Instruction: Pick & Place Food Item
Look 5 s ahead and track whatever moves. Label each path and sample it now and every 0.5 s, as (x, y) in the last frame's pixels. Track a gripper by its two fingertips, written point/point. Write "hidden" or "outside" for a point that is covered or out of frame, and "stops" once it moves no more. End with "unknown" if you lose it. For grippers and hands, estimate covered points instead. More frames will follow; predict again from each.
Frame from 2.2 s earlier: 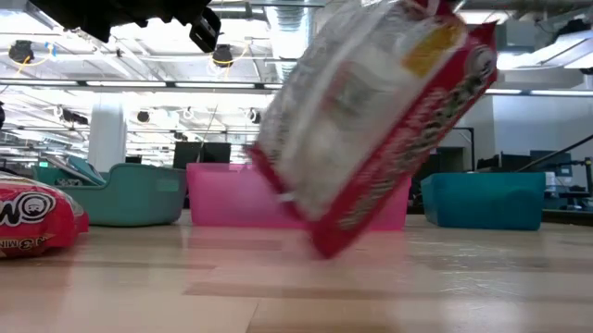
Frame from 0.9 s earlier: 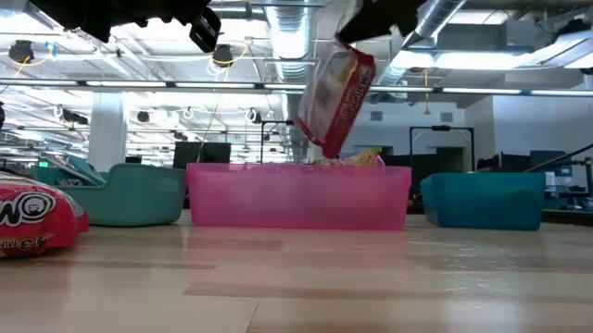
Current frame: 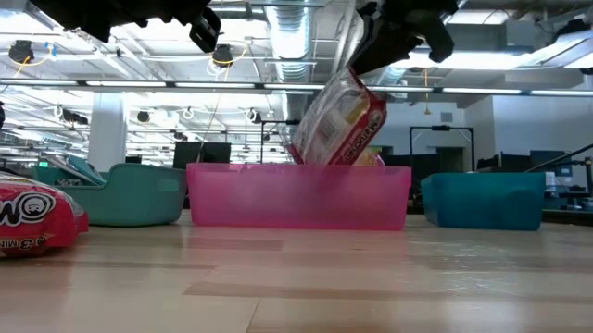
red ramen packet: (337, 126) (345, 137) (350, 149) (350, 155) (353, 159) (358, 161) (361, 167) stops
robot's right gripper: (345, 76)/(345, 76) (354, 94)/(354, 94) (353, 99)/(353, 99) (348, 111)/(348, 111) (351, 118)/(350, 118) (355, 122)/(351, 117) (370, 127)/(365, 122) (375, 119)/(373, 114) (396, 94)/(399, 98) (407, 115)/(410, 120) (412, 133)/(415, 137)

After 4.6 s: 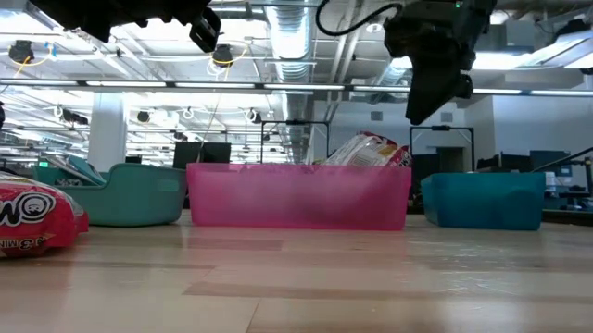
red ramen packet: (361, 168) (361, 168) (361, 168) (361, 168) (361, 168) (360, 171) (359, 179) stops
robot's right gripper: (410, 119)/(413, 124) (410, 132)/(414, 137) (421, 123)/(425, 129) (420, 130)/(424, 136) (414, 138)/(423, 149) (395, 152)/(409, 165) (398, 160)/(406, 166) (400, 161)/(401, 162) (391, 154)/(391, 154) (392, 148)/(393, 148) (396, 154)/(405, 159)

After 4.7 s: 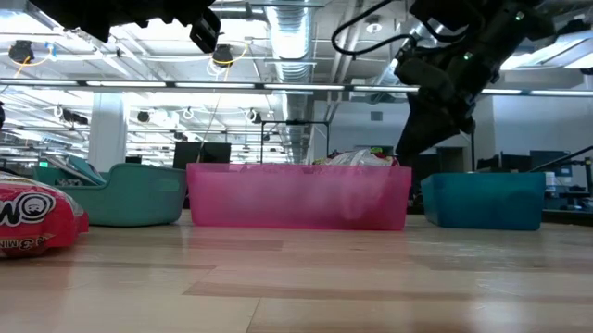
robot's right gripper: (398, 154)/(403, 156) (394, 152)/(404, 159) (386, 168)/(395, 172) (386, 163)/(386, 163) (374, 153)/(374, 153) (375, 156)/(376, 157) (373, 156)/(377, 157) (377, 140)/(380, 142) (407, 107)/(407, 111) (524, 72)/(514, 88) outside

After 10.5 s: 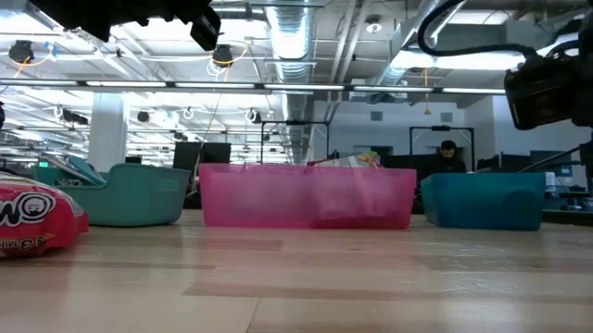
robot's right gripper: outside outside outside outside outside outside (551, 204)/(551, 204) (545, 211)/(545, 211) (555, 226)/(554, 236) (557, 215)/(552, 235) (563, 200)/(557, 221)

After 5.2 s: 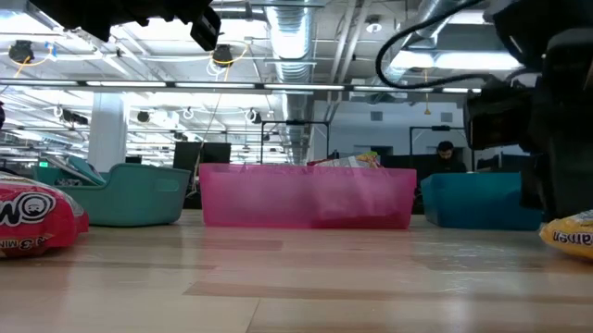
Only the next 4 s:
yellow ramen packet: (582, 235) (582, 237) (582, 237) (582, 237) (582, 237) (573, 230) (562, 223) (545, 213) (512, 196)
robot's right gripper: (567, 220)/(561, 239) (582, 226)/(575, 244) (573, 227)/(568, 240) (569, 228)/(565, 240) (571, 230)/(567, 242) (569, 236)/(568, 238) (531, 221)/(531, 221) (478, 188)/(478, 188) (421, 144)/(421, 144)

